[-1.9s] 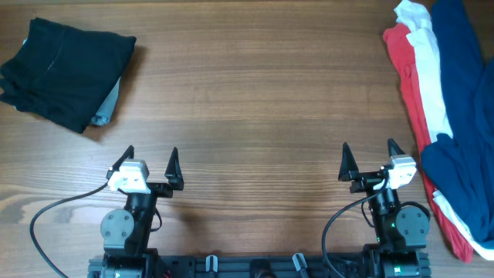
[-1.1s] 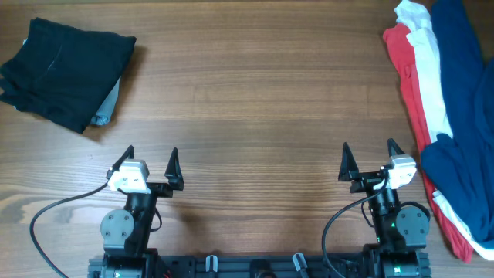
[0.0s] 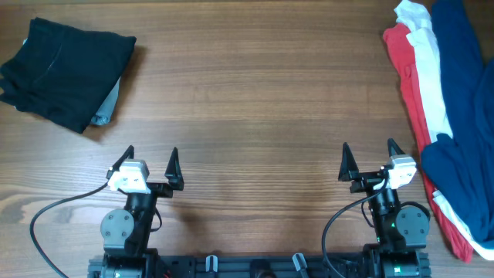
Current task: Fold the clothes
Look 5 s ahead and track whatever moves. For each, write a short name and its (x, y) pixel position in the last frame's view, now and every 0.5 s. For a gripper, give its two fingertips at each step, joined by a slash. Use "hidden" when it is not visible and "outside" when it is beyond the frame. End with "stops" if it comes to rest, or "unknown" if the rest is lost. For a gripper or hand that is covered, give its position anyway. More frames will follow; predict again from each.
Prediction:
blue t-shirt: (465, 127) (465, 127) (465, 127) (465, 127) (465, 127) (465, 127) (465, 127) (465, 127) (459, 104) (405, 104) (378, 97)
red garment: (422, 135) (422, 135) (422, 135) (422, 135) (422, 135) (422, 135) (422, 135) (422, 135) (422, 136) (418, 137) (413, 140)
robot's left gripper: (132, 147)/(173, 148) (135, 147)/(175, 149) (131, 133)/(171, 131) (132, 130)/(172, 127) stops
robot's right gripper: (346, 144)/(387, 140) (348, 144)/(386, 143) (346, 124)/(387, 122) (348, 119)/(385, 126) (418, 125)/(450, 152) (433, 130)/(464, 154) (435, 139)/(459, 156) (449, 147)/(450, 148) (484, 84)/(485, 84) (356, 84)/(357, 83) (273, 63)/(274, 63)

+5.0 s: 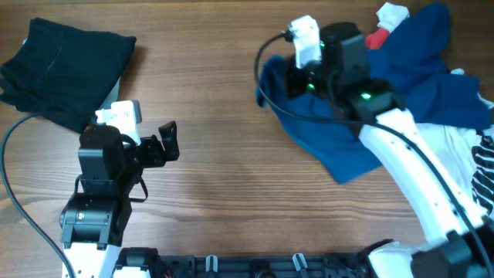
blue t-shirt: (378, 97) (361, 99) (351, 100) (351, 100) (350, 99) (312, 89) (259, 76) (259, 76) (259, 77) (259, 77) (246, 93)
robot's left gripper: (131, 128)/(172, 124) (130, 125)/(171, 120) (179, 107)/(214, 107) (228, 114)/(258, 117) (241, 106)/(242, 106) (159, 31)/(159, 31) (134, 73)/(167, 59) (163, 131)/(195, 118) (172, 139)/(200, 127) (194, 141)/(194, 141) (129, 141)/(129, 141)
robot's right gripper: (273, 63)/(274, 63) (277, 72)/(316, 65) (364, 80)/(408, 92) (368, 93)/(412, 105) (368, 93)/(412, 106) (368, 93)/(412, 106) (366, 93)/(410, 106) (366, 93)/(410, 106) (366, 94)/(410, 106) (366, 94)/(410, 107) (361, 97)/(403, 109)

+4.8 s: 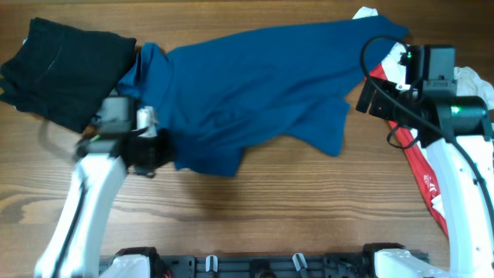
blue t-shirt: (251, 91) (236, 98) (222, 104) (220, 105) stops
robot's left gripper: (172, 152)/(172, 152) (84, 158)/(110, 127) (158, 159)/(185, 137) (214, 160)/(235, 131) (213, 156)/(231, 128) (207, 148)/(220, 126) (207, 152)/(220, 131) (208, 150)/(220, 132) (211, 140)/(214, 135) (209, 138)/(209, 138) (130, 139)/(130, 139)

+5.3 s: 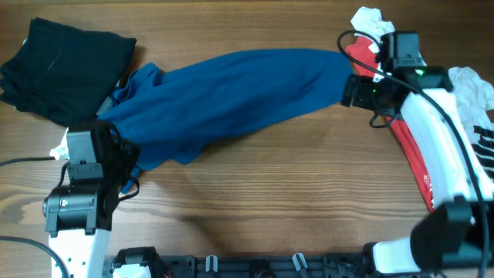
blue t-shirt: (216, 101) (216, 101) (216, 101) (216, 102) (225, 105) (247, 111) (255, 124) (239, 112) (266, 37) (252, 58) (244, 78)
robot's left gripper: (122, 149)/(122, 149) (120, 150)/(120, 150) (120, 150)/(120, 150) (120, 151)/(120, 151) (117, 138)/(117, 138) (68, 82)/(68, 82) (59, 85)/(59, 85) (101, 23)/(101, 23) outside (112, 35)/(112, 35) (141, 106)/(141, 106)
robot's right gripper: (346, 98)/(384, 107) (330, 101)/(362, 111) (327, 90)/(356, 104) (335, 86)/(345, 93) (350, 90)/(350, 90) (428, 72)/(428, 72) (469, 78)/(469, 78) (410, 36)/(410, 36) outside (413, 51)/(414, 51) (380, 114)/(380, 114)

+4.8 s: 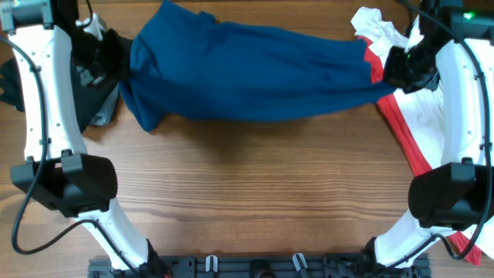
blue t-shirt: (243, 71) (246, 89) (244, 104) (241, 116) (242, 106) (242, 97) stops
robot's left gripper: (132, 78)/(132, 78) (152, 143)/(152, 143) (151, 179)/(151, 179) (107, 184)/(107, 184) (100, 159)/(100, 159) (109, 129)/(109, 129) (120, 110)/(120, 110) (123, 105)/(123, 105) (118, 103)/(118, 103) (112, 117)/(128, 98) (132, 147)/(148, 127)
robot's right gripper: (391, 88)/(391, 89) (369, 148)/(369, 148) (363, 168)/(363, 168) (396, 168)/(396, 169) (395, 146)/(395, 146) (387, 134)/(387, 134) (370, 117)/(370, 117) (368, 108)/(369, 108) (371, 113)/(372, 113) (360, 112)/(378, 121) (357, 130)/(375, 140)

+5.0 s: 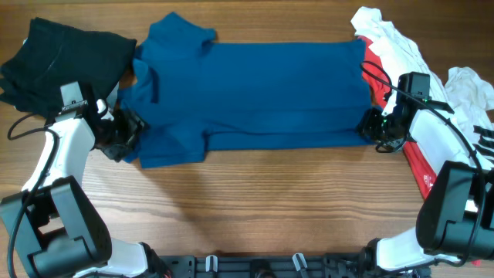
folded black garment: (67, 71) (67, 71) (67, 71) (67, 71) (67, 71) (65, 71) (54, 73) (42, 75) stops
folded light blue jeans: (73, 83) (73, 83) (73, 83) (73, 83) (73, 83) (70, 83) (57, 86) (42, 90) stops
robot's left gripper: (132, 147)/(148, 127) (132, 158)/(148, 140) (142, 155)/(157, 142) (141, 162)/(160, 149) (99, 62)/(104, 58) (123, 85)/(125, 84) (81, 109)/(82, 107) (80, 120)/(84, 112) (105, 121)/(115, 106) (135, 153)/(148, 143) (131, 152)/(144, 143)
robot's right gripper: (357, 130)/(375, 140) (356, 132)/(375, 141) (356, 132)/(376, 141) (356, 133)/(375, 142) (356, 134)/(375, 143) (356, 137)/(375, 146) (355, 138)/(375, 148) (355, 139)/(375, 148) (352, 141)/(377, 152) stops

